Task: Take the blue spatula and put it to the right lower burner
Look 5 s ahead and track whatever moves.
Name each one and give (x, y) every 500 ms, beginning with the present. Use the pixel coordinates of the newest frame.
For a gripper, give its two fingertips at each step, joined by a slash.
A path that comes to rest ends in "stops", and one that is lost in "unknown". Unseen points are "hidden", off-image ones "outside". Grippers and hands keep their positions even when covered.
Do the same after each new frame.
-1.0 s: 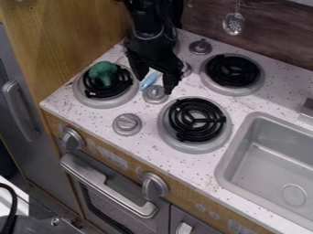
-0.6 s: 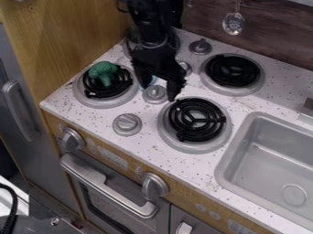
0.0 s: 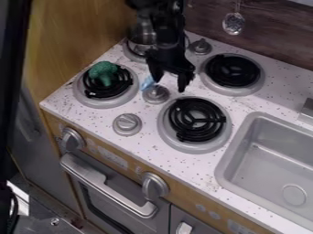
blue-handled spatula: (158, 72) (158, 72) (158, 72) (158, 72) (160, 70) (169, 66) (178, 89) (179, 113) (198, 122) (192, 118) (191, 117)
black robot gripper: (157, 82)/(181, 92) (148, 63)/(172, 73) (147, 71)/(171, 81) (147, 77)/(167, 85) (149, 80)/(160, 85) (157, 78)/(166, 82) (164, 101)/(173, 106) (162, 125)/(172, 131) (179, 135)/(190, 140) (177, 125)/(200, 136) (175, 106)/(204, 120)

